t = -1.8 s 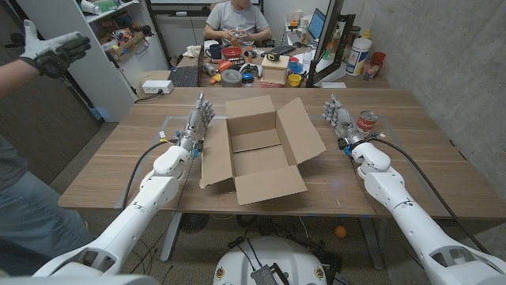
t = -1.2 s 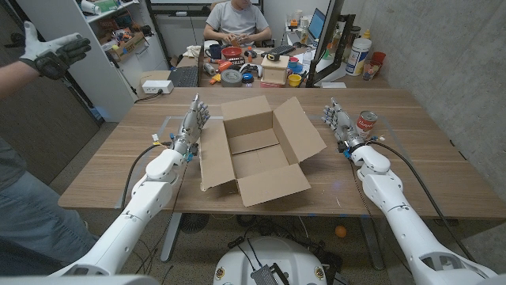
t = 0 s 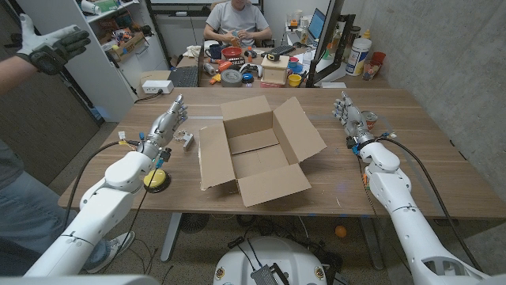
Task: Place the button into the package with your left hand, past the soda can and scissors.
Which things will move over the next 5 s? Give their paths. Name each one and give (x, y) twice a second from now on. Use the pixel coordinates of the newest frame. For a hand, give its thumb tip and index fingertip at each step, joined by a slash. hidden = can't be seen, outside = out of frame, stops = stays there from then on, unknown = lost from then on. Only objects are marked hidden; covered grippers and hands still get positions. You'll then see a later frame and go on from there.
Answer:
left robot hand: (181, 95)/(186, 106) (171, 98)/(173, 105) (168, 105)/(163, 103) (169, 118)/(159, 109) (171, 134)/(158, 116) (168, 150)/(158, 127) (164, 158)/(154, 132) (163, 164)/(150, 137) (162, 170)/(145, 142) (166, 177)/(150, 151) (170, 181)/(154, 158)
gloved human hand: (23, 14)/(77, 26) (14, 11)/(70, 22) (4, 10)/(60, 21) (1, 11)/(55, 17) (0, 11)/(51, 13) (0, 11)/(54, 17) (0, 9)/(57, 19) (1, 11)/(58, 21) (2, 13)/(59, 24) (3, 14)/(60, 25) (6, 19)/(62, 29)

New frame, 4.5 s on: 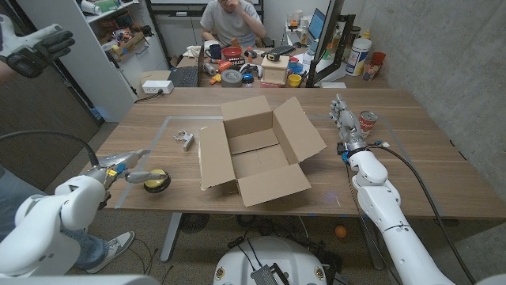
yellow button with black base: (157, 180) (157, 180) (157, 180) (157, 180) (157, 180) (157, 182) (159, 181) (160, 179) (161, 177) (160, 174) (158, 170)
left robot hand: (166, 177)/(150, 151) (170, 181)/(154, 158) (170, 181)/(153, 160) (169, 180)/(151, 162) (170, 180)/(156, 165) (171, 182)/(168, 171) (173, 180)/(171, 170) (175, 178)/(173, 169) (175, 175)/(173, 167) (174, 172)/(172, 164) (172, 169)/(171, 161)
gloved human hand: (3, 14)/(60, 25) (6, 19)/(62, 29) (9, 21)/(65, 32) (13, 22)/(67, 34) (19, 28)/(73, 39) (17, 21)/(72, 32) (15, 19)/(70, 30) (13, 17)/(68, 28) (11, 15)/(66, 26) (9, 12)/(65, 23) (6, 10)/(64, 21)

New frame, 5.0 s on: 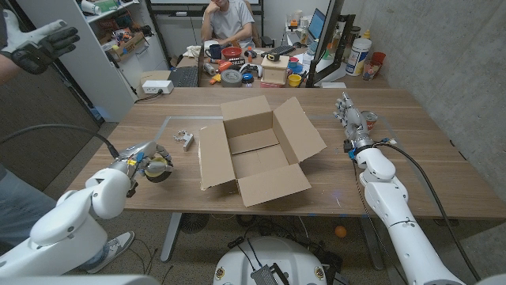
yellow button with black base: (158, 170) (157, 165) (155, 157) (160, 147) (168, 137) (181, 129) (202, 125) (222, 124) (239, 126) (248, 133) (257, 140)
left robot hand: (172, 169)/(171, 161) (171, 163)/(169, 154) (170, 157)/(168, 146) (175, 147)/(173, 137) (182, 138)/(181, 128) (195, 131)/(194, 120) (214, 129)/(215, 118) (233, 130)/(236, 119) (250, 132)/(253, 120) (258, 139)/(261, 126) (265, 146)/(268, 133)
right robot hand: (345, 93)/(338, 101) (348, 90)/(340, 99) (351, 89)/(343, 98) (354, 89)/(347, 98) (358, 89)/(350, 98) (363, 90)/(355, 99) (368, 92)/(359, 101) (372, 93)/(363, 102) (372, 96)/(364, 104) (373, 97)/(365, 106) (374, 99)/(366, 108)
gloved human hand: (6, 10)/(64, 21) (5, 8)/(63, 19) (3, 7)/(62, 18) (2, 7)/(60, 17) (1, 9)/(57, 17) (0, 11)/(54, 18) (0, 13)/(53, 20) (0, 15)/(53, 21) (0, 17)/(57, 26) (2, 18)/(61, 29) (4, 19)/(64, 31)

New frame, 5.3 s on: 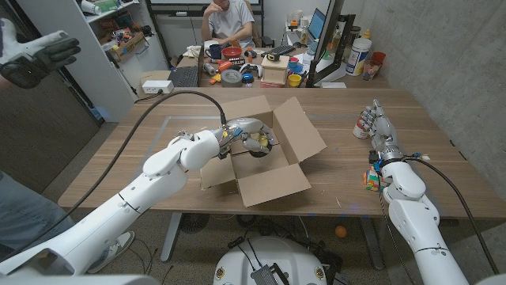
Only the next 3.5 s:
yellow button with black base: (260, 145) (263, 153) (265, 156) stops
left robot hand: (268, 150)/(271, 138) (271, 159)/(274, 146) (271, 163)/(275, 148) (271, 162)/(276, 146) (271, 161)/(277, 142) (266, 150)/(270, 130) (259, 136)/(261, 116) (253, 122)/(252, 103)
gloved human hand: (6, 20)/(66, 32) (8, 21)/(67, 34) (9, 21)/(68, 34) (8, 21)/(67, 34) (6, 20)/(66, 33) (4, 19)/(58, 28) (2, 18)/(49, 22) (0, 17)/(40, 17)

